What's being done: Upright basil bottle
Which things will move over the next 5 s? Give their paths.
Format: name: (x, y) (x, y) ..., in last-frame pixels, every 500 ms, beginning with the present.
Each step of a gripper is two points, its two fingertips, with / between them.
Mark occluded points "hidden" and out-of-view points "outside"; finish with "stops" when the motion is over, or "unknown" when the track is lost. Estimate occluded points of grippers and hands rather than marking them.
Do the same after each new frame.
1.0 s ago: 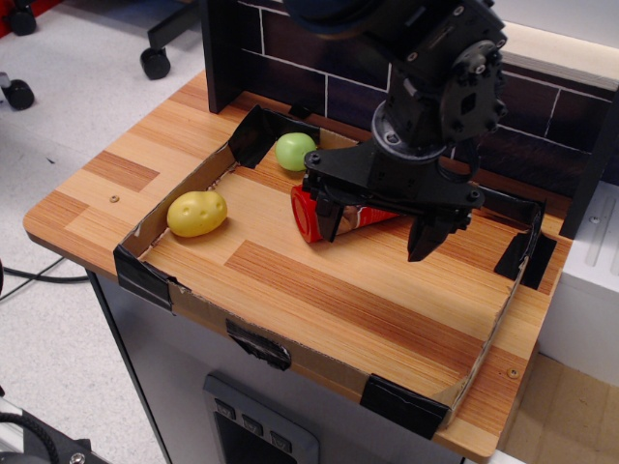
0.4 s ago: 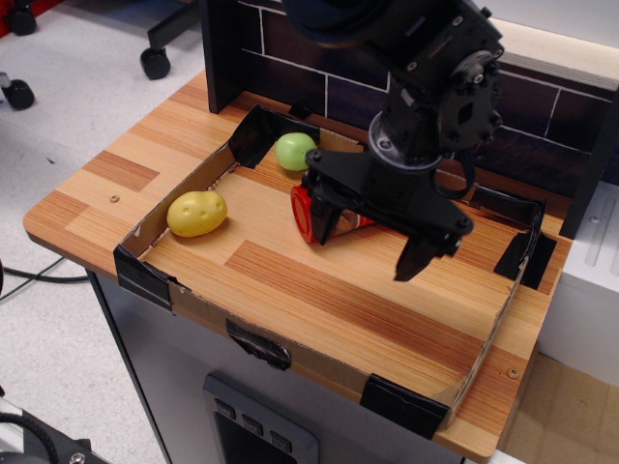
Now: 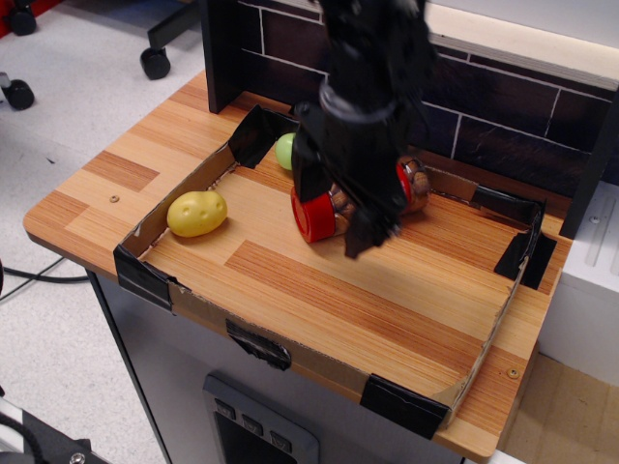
red-capped basil bottle: (361, 199) (361, 199) (361, 199) (362, 200) (364, 200) (364, 200) (358, 197) (335, 194) (328, 179) (319, 193) (309, 207)
black robot gripper: (304, 200)/(352, 256) (296, 195)/(338, 250) (289, 190)/(325, 243) (285, 194)/(318, 247) (283, 203)/(315, 257) (281, 208)/(313, 263) (277, 196)/(310, 248) (264, 172)/(302, 223) (267, 142)/(312, 191) (265, 140)/(315, 189) (263, 139)/(317, 187)

